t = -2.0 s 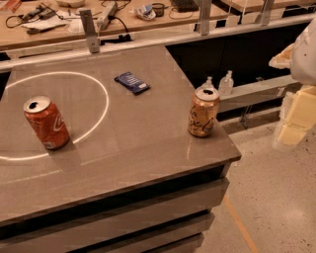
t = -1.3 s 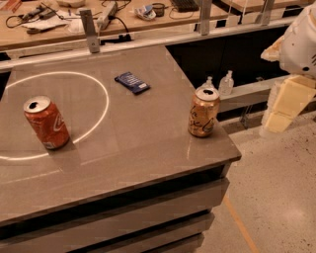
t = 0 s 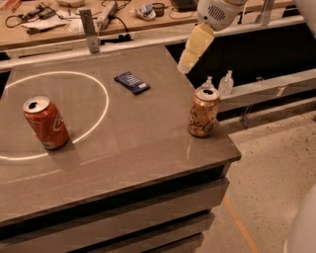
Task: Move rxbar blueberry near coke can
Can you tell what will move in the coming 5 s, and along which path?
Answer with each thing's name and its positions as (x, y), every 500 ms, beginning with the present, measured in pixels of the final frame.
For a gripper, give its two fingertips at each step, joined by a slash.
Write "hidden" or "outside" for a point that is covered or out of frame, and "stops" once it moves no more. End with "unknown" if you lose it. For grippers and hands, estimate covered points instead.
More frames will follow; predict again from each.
robot gripper: (182, 71)/(200, 12) (173, 74)/(190, 21) (169, 85)/(182, 38) (160, 92)/(178, 45) (157, 95)/(176, 50) (150, 93)/(172, 50) (144, 90)/(167, 48) (138, 92)/(162, 51) (136, 94)/(159, 56) (134, 98)/(156, 61) (132, 102)/(153, 67)

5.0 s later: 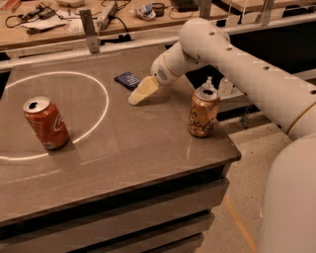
blue rxbar blueberry: (132, 83) (132, 83) (132, 83) (131, 84) (127, 86) (127, 86) (127, 86) (124, 90) (120, 92) (115, 93) (105, 97)
robot gripper: (132, 102)/(153, 67) (130, 100)/(148, 70) (128, 97)/(142, 74) (128, 95)/(137, 78) (128, 94)/(133, 84) (128, 94)/(133, 84) (128, 94)/(133, 84) (128, 98)/(130, 86) (125, 99)/(127, 86) (120, 98)/(121, 85) (110, 101)/(110, 90)

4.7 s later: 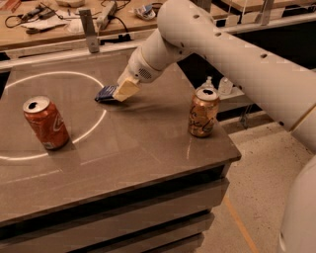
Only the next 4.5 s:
blue rxbar blueberry: (112, 94) (101, 99) (93, 107) (95, 113) (92, 120) (88, 125) (86, 127) (85, 128) (87, 127) (89, 126)
red coke can: (47, 123) (47, 123) (47, 123) (47, 123) (47, 123) (46, 123) (42, 124) (39, 125) stops
robot gripper: (117, 98)/(118, 85) (107, 102)/(106, 92) (101, 107)/(100, 98) (103, 112)/(101, 103) (100, 117)/(97, 109) (97, 122)/(94, 114) (95, 125)/(92, 116) (98, 126)/(94, 111) (109, 123)/(104, 89) (121, 121)/(113, 68)

